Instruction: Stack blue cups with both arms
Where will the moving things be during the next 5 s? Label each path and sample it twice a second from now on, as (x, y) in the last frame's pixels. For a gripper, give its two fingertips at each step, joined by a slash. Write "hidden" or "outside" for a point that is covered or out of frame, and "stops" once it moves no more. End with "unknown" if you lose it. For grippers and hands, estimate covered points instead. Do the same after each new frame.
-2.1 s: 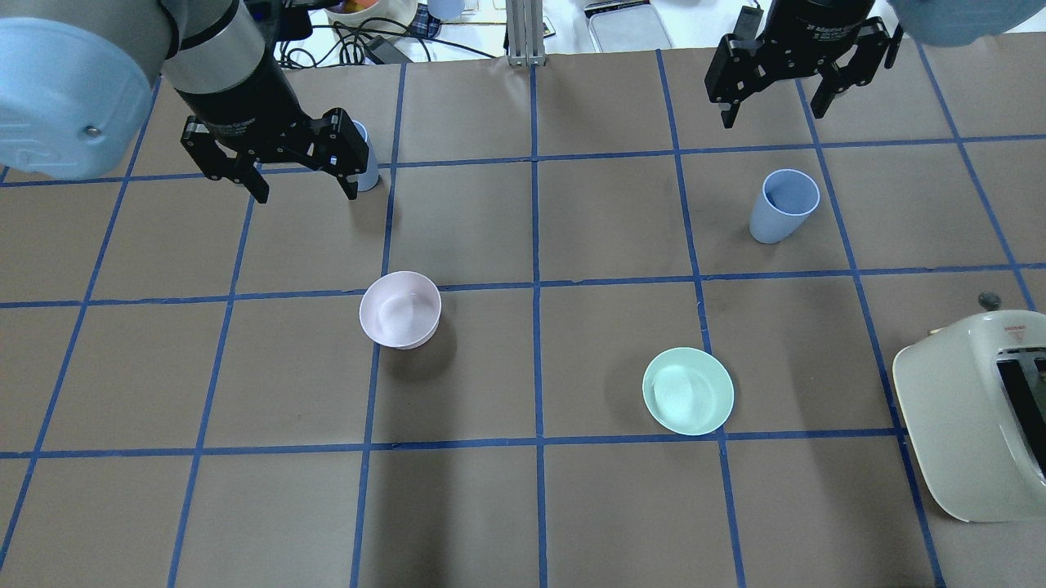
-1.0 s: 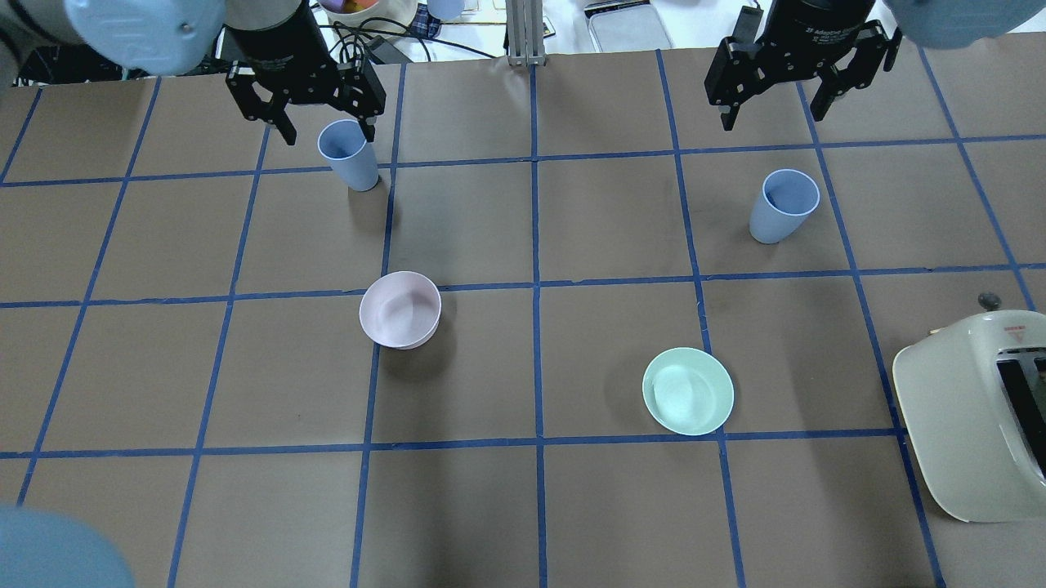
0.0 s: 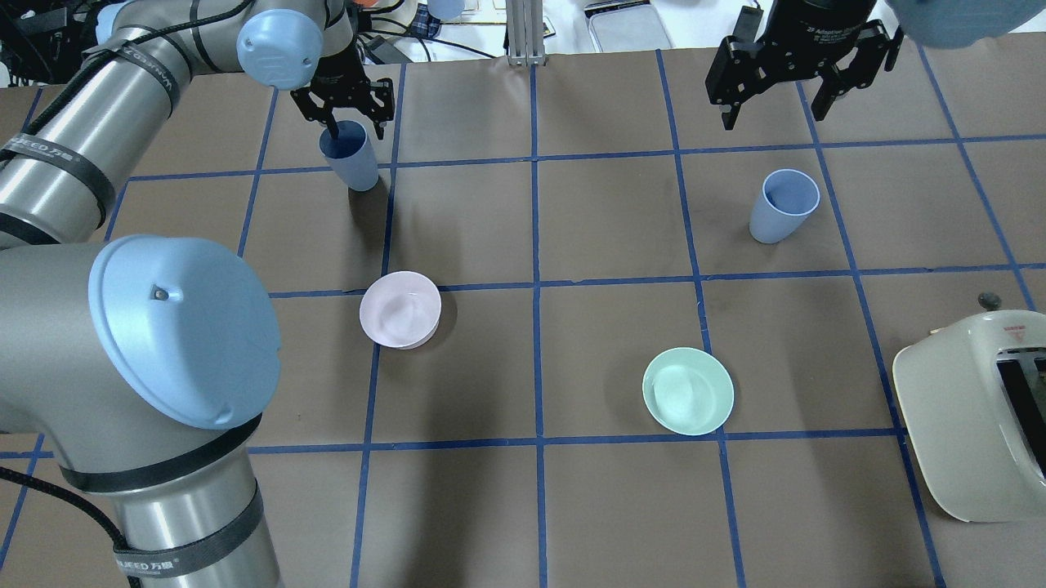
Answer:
blue cup: (350, 155) (342, 151) (394, 148) (477, 167) (524, 191) (541, 206) stops
blue cup: (783, 206) (783, 206) (783, 206) (783, 206) (783, 206) (783, 206) (783, 206) (781, 202) (756, 165) (657, 124) (561, 146)
robot's left gripper: (334, 133)/(381, 133) (358, 139)/(362, 139) (408, 129)/(411, 128) (505, 149)/(507, 148) (550, 177)/(552, 176) (536, 196)/(564, 190) (493, 176)/(554, 163) (373, 135)/(443, 125) (308, 123)/(384, 114) (289, 180)/(367, 170) (282, 178)/(360, 168)
robot's right gripper: (730, 124)/(811, 116) (730, 124)/(811, 116) (744, 109)/(828, 101) (803, 115)/(886, 114) (797, 138)/(867, 136) (792, 168)/(855, 167) (788, 201)/(841, 201) (808, 196)/(812, 196) (799, 153)/(802, 153) (687, 117)/(690, 117) (584, 144)/(587, 145)

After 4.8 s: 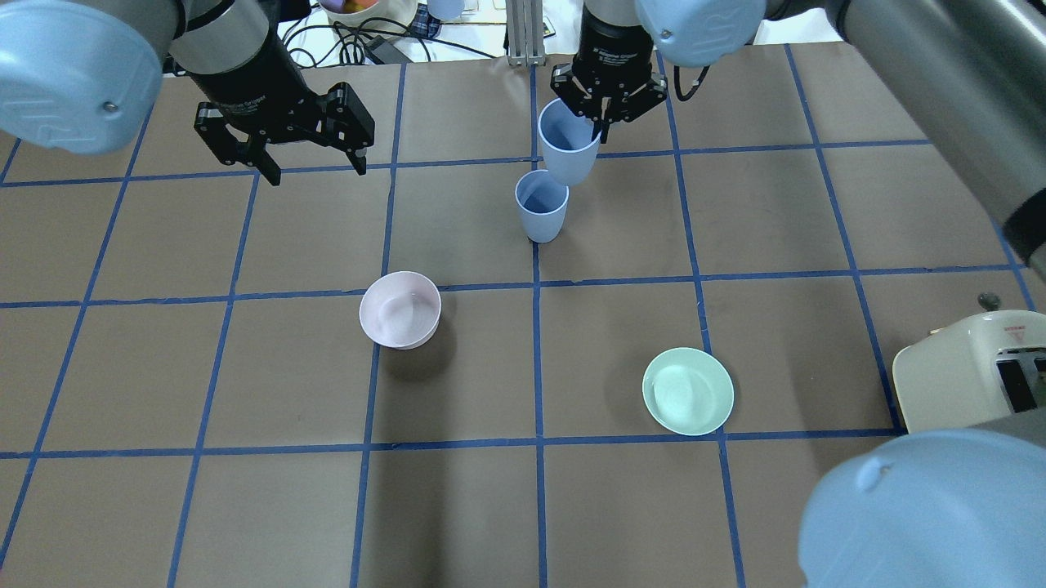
blue cup: (569, 140) (544, 157) (538, 159) (540, 168) (542, 180) stops
robot's right gripper: (602, 137)/(605, 137) (572, 154)/(575, 155) (567, 155)/(570, 156) (567, 163)/(570, 164) (563, 172)/(574, 173) (580, 130)/(626, 136) (684, 120)/(760, 117) (723, 153)/(808, 148) stops

